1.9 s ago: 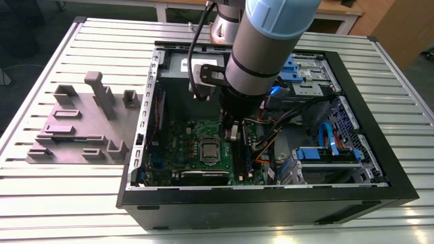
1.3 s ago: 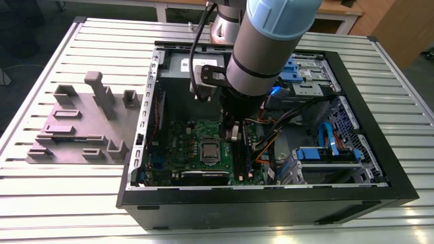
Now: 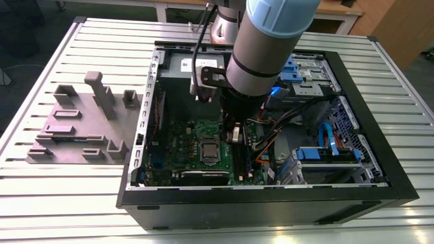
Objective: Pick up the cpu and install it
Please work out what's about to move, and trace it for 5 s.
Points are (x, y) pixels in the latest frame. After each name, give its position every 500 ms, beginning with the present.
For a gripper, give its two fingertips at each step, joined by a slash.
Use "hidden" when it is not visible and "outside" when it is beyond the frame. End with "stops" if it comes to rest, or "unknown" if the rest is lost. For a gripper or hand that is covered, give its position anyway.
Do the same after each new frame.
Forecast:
gripper: (225, 140)/(225, 140) (225, 140)/(225, 140) (226, 140)/(226, 141) (226, 141)/(226, 141) (226, 142)/(226, 142) (226, 143)/(226, 143) (226, 144)/(226, 144) (226, 146)/(226, 146) (226, 149)/(226, 149) stops

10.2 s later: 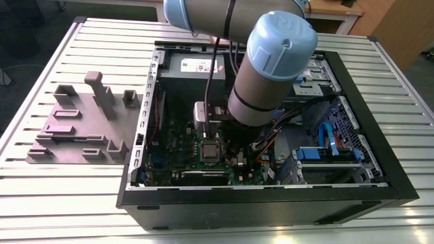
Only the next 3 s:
gripper: (227, 160)/(227, 160) (228, 160)/(228, 160) (228, 159)/(228, 159) (228, 157)/(228, 157) (229, 154)/(229, 155) (230, 151)/(230, 151) (230, 151)/(230, 151)

